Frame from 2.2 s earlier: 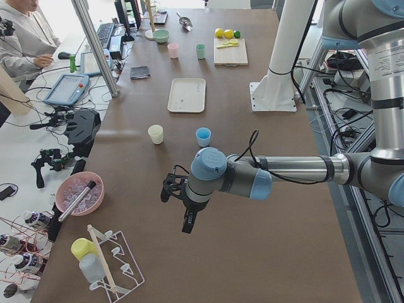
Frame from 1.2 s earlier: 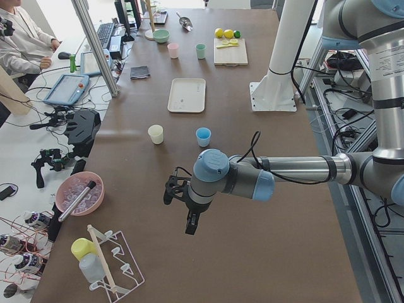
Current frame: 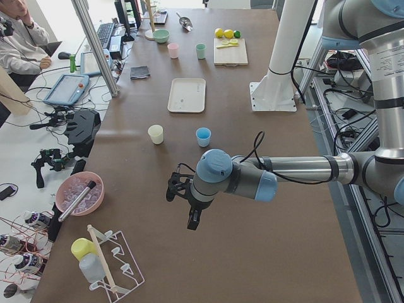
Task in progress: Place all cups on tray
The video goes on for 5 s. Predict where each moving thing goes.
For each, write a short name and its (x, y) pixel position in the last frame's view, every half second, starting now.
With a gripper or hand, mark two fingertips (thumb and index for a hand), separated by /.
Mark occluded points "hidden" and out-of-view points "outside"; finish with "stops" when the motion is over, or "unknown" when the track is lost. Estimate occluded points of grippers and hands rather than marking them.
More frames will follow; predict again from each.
green cup: (201, 51) (201, 51) (201, 51) (201, 51) (201, 51) (200, 52) (200, 52) (200, 53) (198, 63) (197, 74) (196, 80)
hand on the right: (23, 16)/(20, 13) (28, 13)/(25, 9) (31, 11)/(29, 6) (32, 9)/(30, 4) (32, 7)/(31, 3) stops
robot's left gripper: (190, 224)/(196, 200) (189, 211)/(193, 188) (188, 186)/(191, 165) (184, 175)/(187, 156) (185, 173)/(187, 154) (185, 174)/(188, 154) (186, 175)/(188, 155) (185, 175)/(187, 155) (185, 159)/(185, 142) (187, 148)/(186, 132) (197, 141)/(196, 127)
robot's right gripper: (205, 8)/(204, 5) (204, 16)/(203, 13) (201, 34)/(201, 30) (203, 43)/(203, 39) (201, 46)/(201, 41) (201, 47)/(201, 43) (202, 46)/(202, 46) (201, 48)/(201, 48) (199, 60)/(199, 60) (198, 73)/(198, 72) (196, 74)/(197, 72)

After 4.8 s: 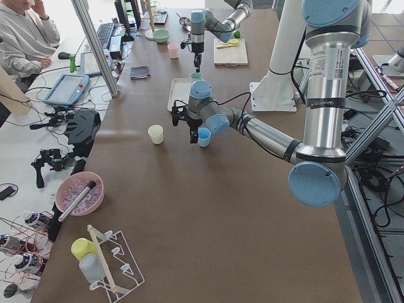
blue cup: (203, 137) (203, 137) (203, 137) (199, 128) (192, 110) (188, 98) (189, 96) (189, 97) stops
hand on the right: (32, 6)/(32, 1) (33, 7)/(33, 1) (35, 7)/(34, 2) (35, 9)/(34, 3) (35, 11)/(33, 5) (35, 13)/(32, 6) (34, 13)/(31, 5) (37, 15)/(34, 8) (41, 18)/(38, 13) (47, 28)/(48, 24) outside
robot's left gripper: (192, 143)/(191, 127) (203, 144)/(202, 131) (207, 148)/(207, 136) (206, 138)/(206, 137) (197, 118)/(197, 117) (188, 101)/(188, 101) (190, 100)/(190, 99) (192, 100)/(191, 95) (192, 98)/(191, 87) (185, 99)/(183, 87) (159, 123)/(162, 111)
robot's right gripper: (198, 74)/(198, 73) (193, 69)/(195, 65) (190, 59)/(193, 54) (189, 55)/(192, 50) (183, 47)/(186, 42) (175, 39)/(177, 33) (174, 40)/(176, 34) (174, 45)/(176, 39) (176, 48)/(177, 42) (177, 48)/(178, 46) (172, 50)/(173, 50)

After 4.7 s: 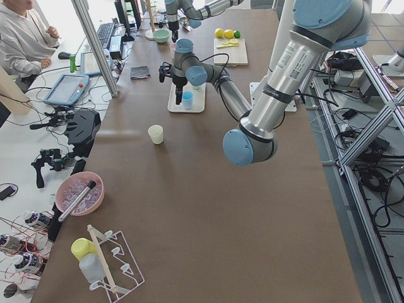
pink cup: (175, 51) (174, 61) (176, 71) (183, 82) (183, 82) hidden hidden hidden hidden hidden hidden
cream cup: (156, 134) (156, 134) (156, 134) (156, 134) (156, 134) (163, 119) (170, 102) (175, 93) (177, 95) stops
hand on the left: (49, 59)/(51, 62) (49, 59)/(51, 62) (49, 59)/(51, 62) (49, 59)/(51, 62) (49, 59)/(51, 62) (49, 59)/(51, 62) (49, 59)/(51, 62) (44, 47)/(47, 48) (33, 18)/(36, 16) (28, 4)/(30, 0) (28, 3)/(30, 0)
hand on the right: (49, 31)/(51, 28) outside outside outside outside outside outside outside (32, 4)/(33, 0) stops
robot's left gripper: (177, 105)/(178, 92) (152, 132)/(156, 119) (148, 141)/(151, 127) (151, 142)/(154, 129) (155, 140)/(157, 134) (155, 123)/(155, 123) (169, 98)/(169, 98) (177, 98)/(177, 97) (175, 101)/(176, 95) (164, 106)/(166, 94) (164, 113)/(167, 100)
robot's right gripper: (177, 48)/(177, 48) (171, 53)/(171, 53) (179, 69)/(179, 69) (185, 76)/(185, 76) (183, 77)/(185, 73) (177, 69)/(181, 64) (175, 62)/(179, 57) (177, 60)/(180, 55) (177, 59)/(180, 54) (171, 49)/(173, 44) (167, 33)/(168, 27)

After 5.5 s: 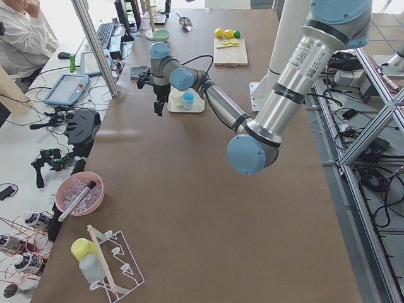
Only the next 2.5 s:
hand on the left: (28, 3)/(30, 0) (20, 3)/(20, 0) (19, 3)/(18, 0) (24, 12)/(24, 10) (35, 29)/(36, 30) (45, 46)/(48, 49)
hand on the right: (33, 4)/(34, 0) (27, 4)/(26, 0) (26, 4)/(25, 0) outside outside outside
robot's left gripper: (160, 116)/(166, 104) (151, 139)/(160, 126) (161, 174)/(169, 158) (164, 185)/(169, 167) (173, 187)/(177, 166) (174, 193)/(178, 172)
robot's right gripper: (168, 19)/(169, 14) (178, 9)/(180, 4) (184, 6)/(185, 1) (190, 7)/(191, 2) stops

